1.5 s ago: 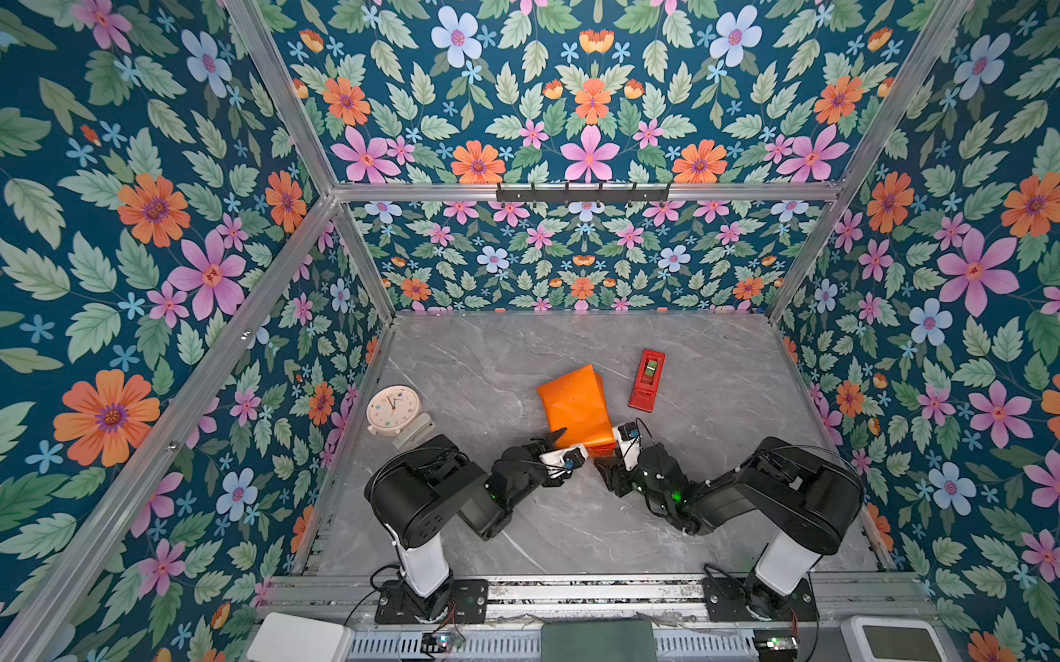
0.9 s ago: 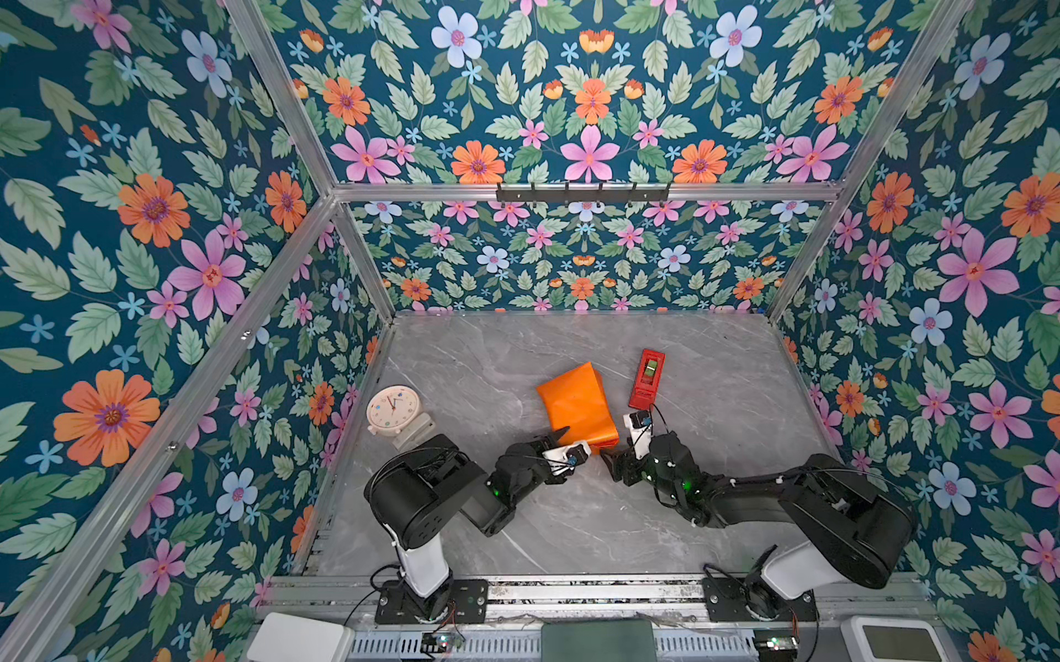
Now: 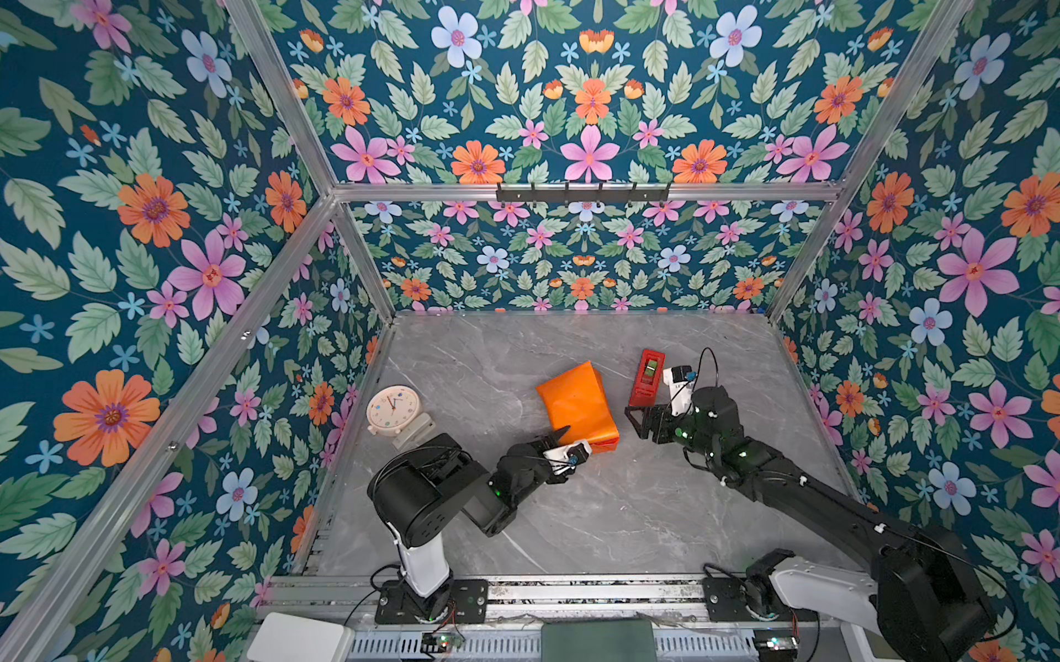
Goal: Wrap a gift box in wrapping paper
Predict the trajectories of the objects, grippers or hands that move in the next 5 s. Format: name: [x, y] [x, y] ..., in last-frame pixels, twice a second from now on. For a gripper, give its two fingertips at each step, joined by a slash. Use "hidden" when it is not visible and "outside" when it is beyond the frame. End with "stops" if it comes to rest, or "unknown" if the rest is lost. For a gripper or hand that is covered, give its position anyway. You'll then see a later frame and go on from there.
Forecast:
robot's right gripper: [626, 410]/[653, 408] [648, 383]/[673, 393] [649, 375]/[669, 388] [647, 371]/[660, 384] [643, 376]/[654, 387] [641, 377]/[648, 387] [640, 377]/[646, 386] [641, 379]/[644, 385] [643, 382]/[646, 385] [644, 382]/[644, 382] [643, 374]/[643, 374]

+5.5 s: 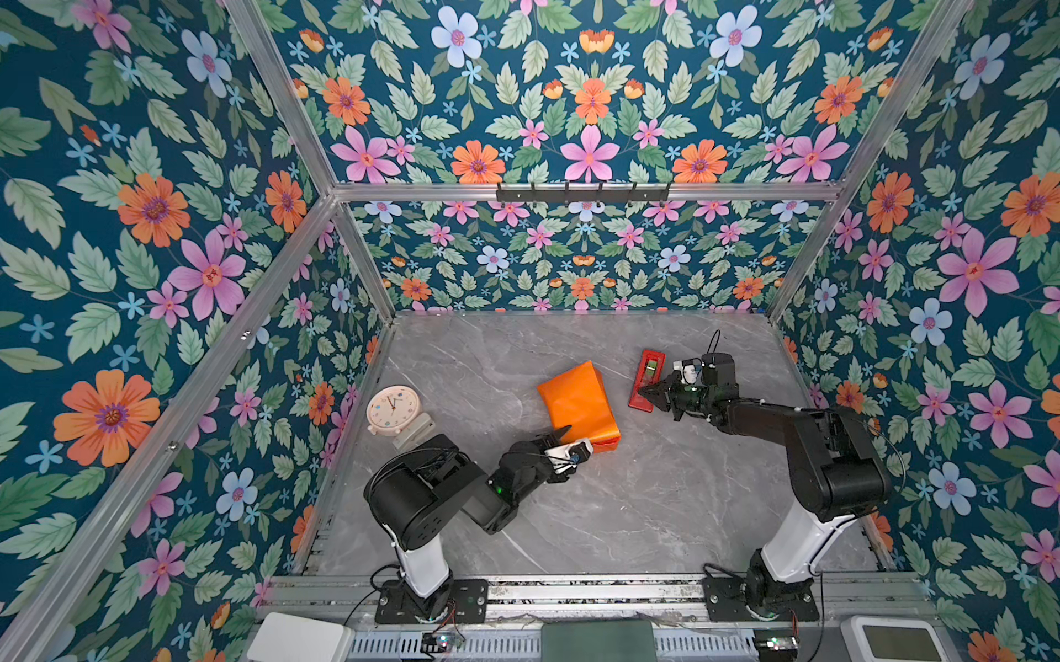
robot's right gripper: [639, 389]/[639, 390] [637, 401]/[637, 401] [638, 406]/[638, 406] [645, 419]/[645, 420] [619, 439]/[620, 439] [589, 450]/[589, 450] stops

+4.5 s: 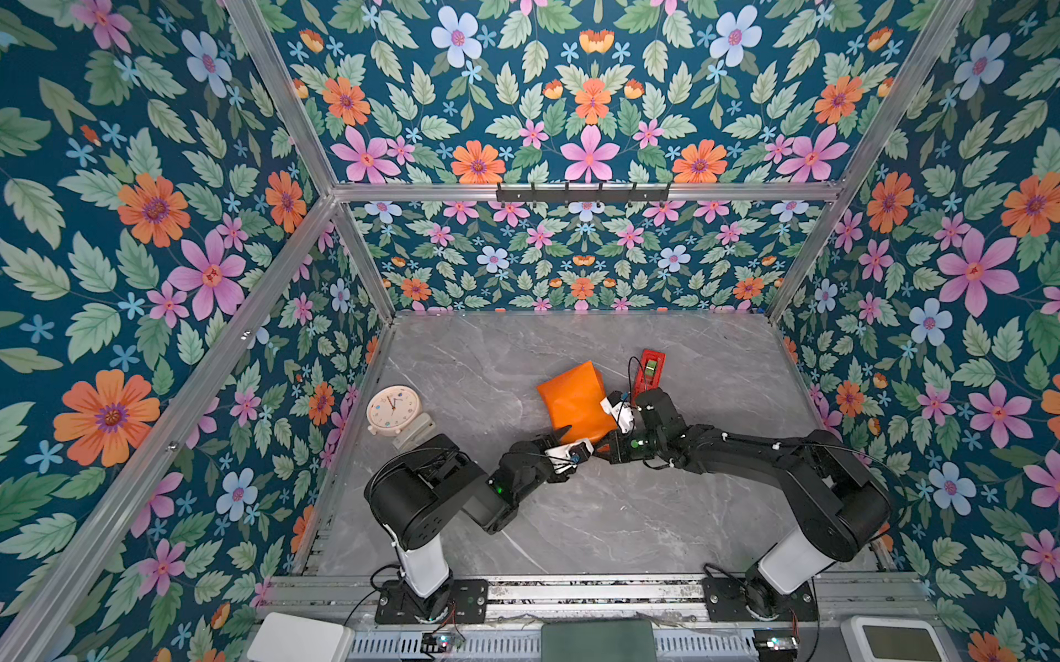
robot's right gripper: [590, 451]/[590, 451] [590, 449]/[591, 449] [591, 449]/[591, 449] [591, 447]/[592, 447] [591, 446]/[593, 447] [589, 445]/[594, 446] [590, 444]/[597, 446] [593, 447]/[602, 450] [601, 452]/[612, 454] [600, 455]/[605, 455] [590, 444]/[592, 444]

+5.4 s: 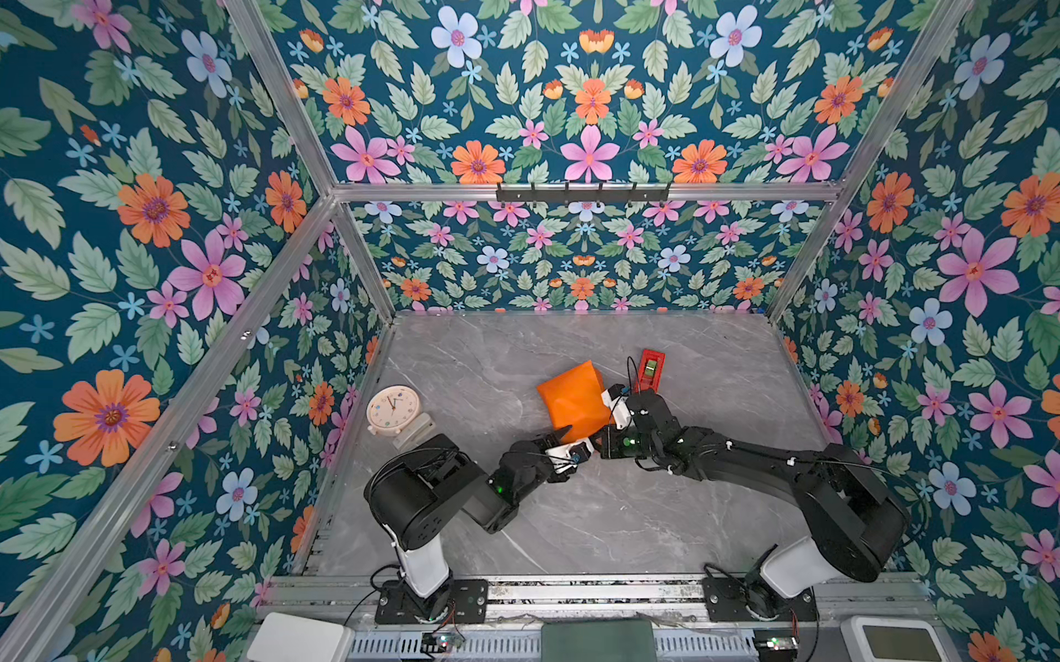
robot's left gripper: [570, 427]/[580, 447] [570, 427]/[580, 448] [570, 427]/[580, 448] [570, 428]/[580, 448] [570, 426]/[583, 451] [560, 402]/[592, 431] [529, 416]/[556, 405] [552, 431]/[576, 421] [549, 419]/[574, 408] [557, 397]/[580, 386] [562, 406]/[586, 398]
robot's right gripper: [588, 440]/[589, 440] [590, 438]/[591, 438] [591, 445]/[592, 445] [598, 450]/[599, 450] [603, 452]/[605, 452] [613, 428]/[631, 427] [593, 400]/[620, 408] [591, 429]/[610, 439] [587, 413]/[610, 426] [585, 396]/[605, 408] [589, 399]/[610, 408]

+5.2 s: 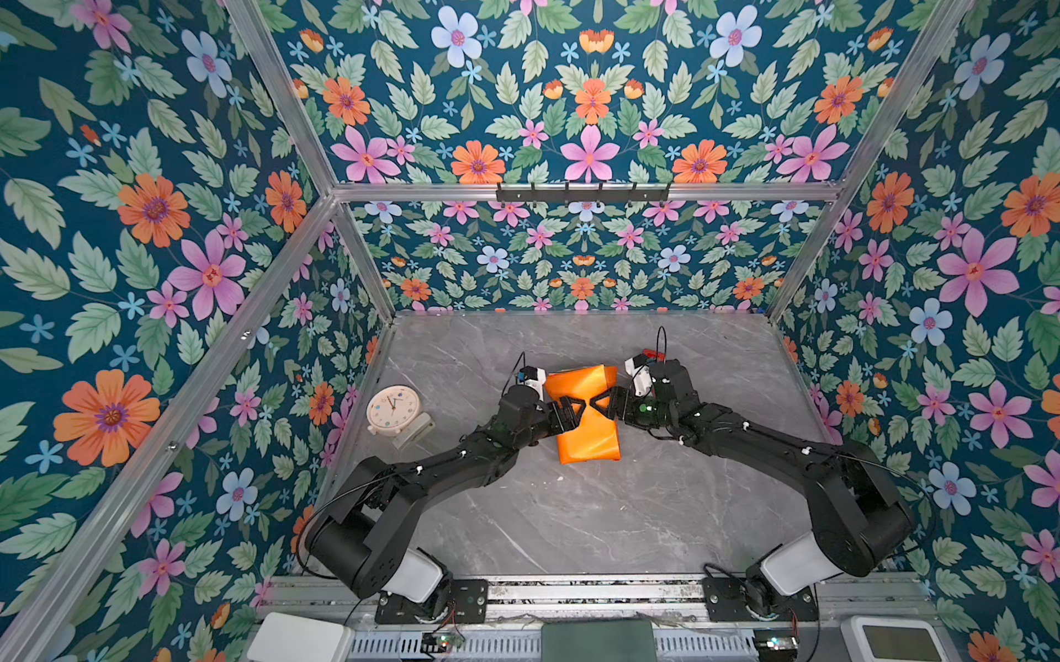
robot's right gripper: [590, 401]/[611, 409] [591, 399]/[612, 404] [592, 404]/[612, 409] [595, 414]/[614, 416] [596, 415]/[614, 416] [598, 425]/[615, 424] [601, 427]/[619, 426] [603, 422]/[623, 423] [611, 416]/[632, 417] stops

